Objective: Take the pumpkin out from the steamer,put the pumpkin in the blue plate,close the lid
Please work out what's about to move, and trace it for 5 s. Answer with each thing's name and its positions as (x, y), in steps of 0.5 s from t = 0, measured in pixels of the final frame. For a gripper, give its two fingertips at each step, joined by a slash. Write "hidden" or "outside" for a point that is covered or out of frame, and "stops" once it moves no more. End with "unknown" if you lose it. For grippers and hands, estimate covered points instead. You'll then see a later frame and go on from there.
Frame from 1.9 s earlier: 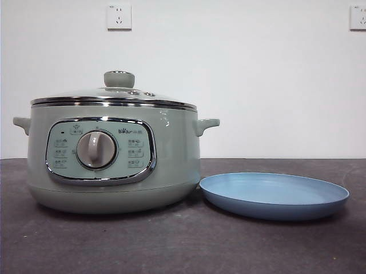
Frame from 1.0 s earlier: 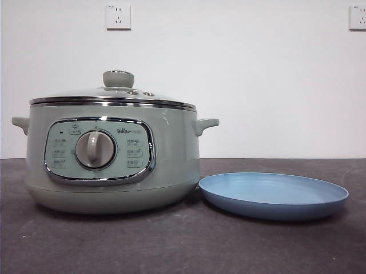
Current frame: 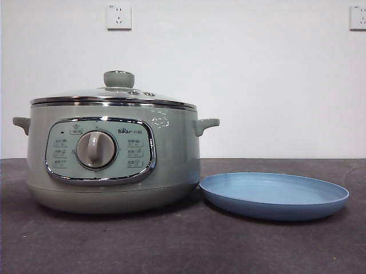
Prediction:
glass lid with knob: (114, 94) (114, 94) (114, 94) (114, 94) (114, 94) (114, 94) (114, 94) (113, 72) (90, 16) hidden hidden
left gripper: outside outside (28, 20)/(62, 0) (65, 31)/(102, 10) (103, 64)/(141, 53) (106, 80)/(142, 75) (107, 84)/(138, 84) (105, 57)/(134, 57) outside outside outside
right gripper: outside outside (352, 9)/(355, 12) (352, 9)/(355, 12) (353, 10)/(356, 13) (354, 12)/(357, 14) (356, 13)/(359, 16) (355, 12)/(357, 15) (323, 20)/(326, 22) (255, 33)/(257, 35) (139, 57)/(180, 66)

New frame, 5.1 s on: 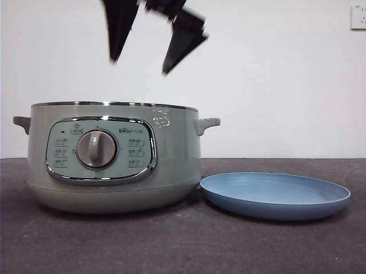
glass lid with knob: hidden hidden hidden hidden hidden hidden hidden hidden hidden (87, 12) (112, 66)
orange toy pumpkin: hidden hidden (138, 111) (195, 80) (281, 105) (284, 158) (281, 180) (285, 182) stops
right gripper: (113, 62)/(165, 74) (103, 123)/(152, 130) (107, 127)/(151, 125) (170, 82)/(215, 80) (252, 110)/(305, 103) (256, 162)/(306, 155) (253, 184)/(301, 177) (254, 189)/(308, 182) (257, 126)/(310, 129) (272, 45)/(325, 57) (291, 1)/(344, 17)

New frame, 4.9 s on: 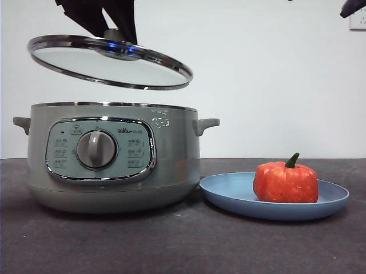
glass lid with knob: (111, 60) (118, 87) (122, 94) (111, 93) (114, 94) stops
left gripper: (106, 41)/(136, 45) (113, 72)/(142, 74) (115, 80)/(144, 82) (105, 82)/(134, 84) (108, 84)/(138, 84) (108, 85)/(142, 82) outside outside outside outside outside
right gripper: (290, 1)/(343, 17) (295, 4)/(348, 18) (295, 4)/(348, 18) (295, 4)/(348, 18) (295, 4)/(348, 18) (295, 4)/(348, 18) outside outside (298, 0)/(346, 7) (299, 0)/(347, 11) (302, 0)/(350, 15)

